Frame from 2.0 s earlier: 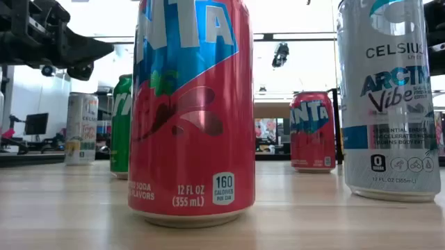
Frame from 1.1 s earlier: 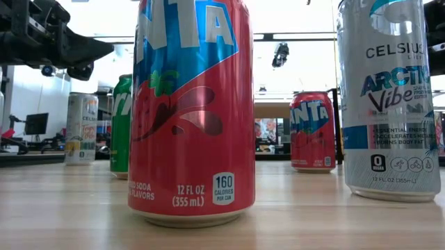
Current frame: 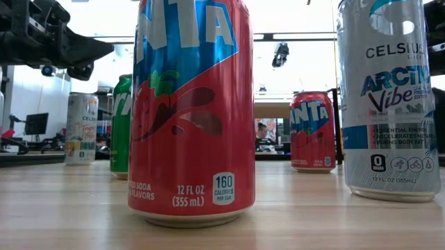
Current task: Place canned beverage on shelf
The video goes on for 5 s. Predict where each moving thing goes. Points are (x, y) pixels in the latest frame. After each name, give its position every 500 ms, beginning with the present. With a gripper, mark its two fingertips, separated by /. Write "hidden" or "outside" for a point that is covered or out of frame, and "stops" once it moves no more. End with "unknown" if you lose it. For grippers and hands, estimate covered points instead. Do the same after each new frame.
robot's left gripper: (120, 49)/(120, 49) (120, 49)/(120, 49) (120, 49)/(120, 49) (120, 49)/(120, 49) (116, 18)/(116, 18) outside outside outside outside (215, 20)/(215, 20) (224, 46)/(225, 45)
robot's right gripper: (355, 73)/(354, 73) (355, 73)/(354, 73) (355, 73)/(354, 73) (355, 73)/(354, 73) (354, 72)/(353, 72) (353, 20)/(353, 22) (354, 15)/(353, 16) (353, 15)/(352, 16) (350, 24)/(350, 25) (343, 34)/(343, 35) (328, 19)/(327, 20)

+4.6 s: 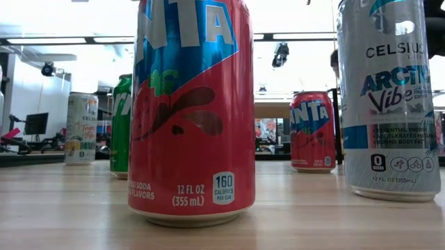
silver Diet Coke can: hidden hidden hidden hidden hidden hidden hidden hidden hidden (240, 83) (243, 71)
robot's left gripper: (217, 27)/(217, 27) (228, 48)/(229, 46) (233, 67)/(243, 65) (236, 79)/(250, 79) (234, 91)/(248, 92) (232, 94)/(247, 95) (233, 108)/(248, 112) (234, 108)/(248, 111) (235, 103)/(247, 105) (246, 58)/(256, 56) (261, 3)/outside
robot's right gripper: (342, 34)/(341, 35) (324, 22)/(323, 23) (315, 29)/(314, 30) (314, 39)/(314, 40) stops

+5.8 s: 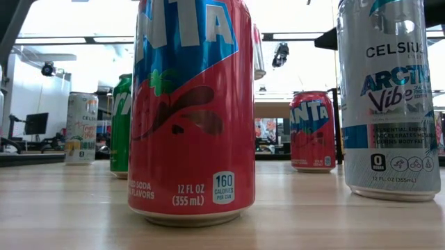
silver Diet Coke can: (247, 51) (249, 72) (253, 76) (256, 76) stops
robot's left gripper: (251, 36)/(249, 33) (255, 53)/(254, 52) (261, 61)/(257, 59) (265, 62)/(261, 59) (265, 63)/(261, 61) (261, 61)/(257, 59) (250, 51)/(246, 47) (238, 34)/(233, 28) (211, 24)/(211, 24) (227, 44)/(227, 44) (247, 56)/(247, 56)
robot's right gripper: (313, 47)/(313, 47) (312, 50)/(312, 50) (312, 50)/(312, 50) (312, 50)/(312, 51) (312, 50)/(312, 51) (312, 50)/(312, 51) (312, 50)/(312, 50) (310, 46)/(310, 46) (310, 43)/(310, 43) (306, 32)/(306, 33) (291, 30)/(291, 31)

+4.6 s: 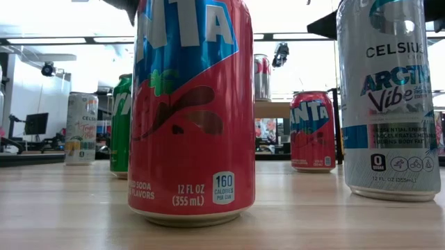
robot's left gripper: (232, 46)/(232, 46) (251, 54)/(251, 54) (257, 61)/(257, 61) (259, 68)/(259, 68) (254, 72)/(254, 72) (250, 69)/(250, 69) (241, 45)/(241, 45) (218, 28)/(218, 28) (211, 29)/(211, 29) (211, 31)/(211, 31) (212, 34)/(212, 34)
robot's right gripper: (305, 31)/(305, 31) (288, 31)/(288, 31) (285, 38)/(285, 38) (287, 42)/(287, 42) (283, 49)/(283, 49) (272, 62)/(272, 62) (268, 79)/(268, 79) (267, 77)/(267, 77) (264, 76)/(264, 76) (259, 74)/(260, 74) (258, 70)/(259, 70)

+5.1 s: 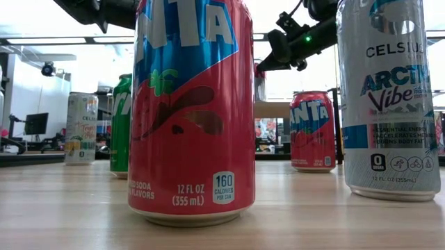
robot's left gripper: (212, 35)/(212, 35) (213, 34)/(213, 34) (213, 34)/(213, 34) (213, 34)/(213, 34) (213, 34)/(213, 34) (213, 34)/(213, 34) (213, 34)/(213, 34) (213, 35)/(213, 35) (213, 35)/(213, 35) (215, 35)/(215, 35) (229, 44)/(229, 44)
robot's right gripper: (258, 69)/(259, 69) (257, 66)/(258, 66) (256, 70)/(256, 70) (252, 78)/(253, 78) (252, 79)/(253, 79) (254, 80)/(255, 80) (255, 80)/(255, 80) (258, 77)/(259, 77) (259, 79)/(259, 79) (255, 85)/(256, 85) (260, 73)/(261, 73)

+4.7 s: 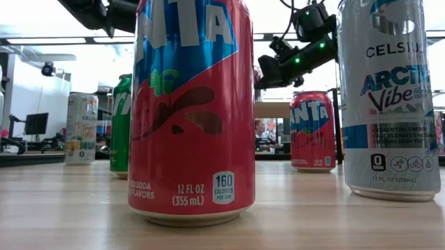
robot's left gripper: (220, 41)/(220, 41) (237, 44)/(237, 44) (259, 68)/(259, 68) (259, 79)/(259, 79) (256, 79)/(256, 79) (252, 81)/(252, 81) (249, 83)/(249, 83) (252, 81)/(252, 81) (237, 55)/(237, 55) (210, 38)/(210, 38) (205, 38)/(205, 38)
robot's right gripper: (256, 86)/(257, 86) (266, 69)/(266, 69) (278, 58)/(278, 58) (277, 61)/(278, 62) (278, 62)/(278, 63) (279, 65)/(279, 65) (279, 65)/(279, 66) (275, 63)/(275, 63) (265, 81)/(266, 81) (255, 86)/(256, 86) (253, 88)/(253, 88)

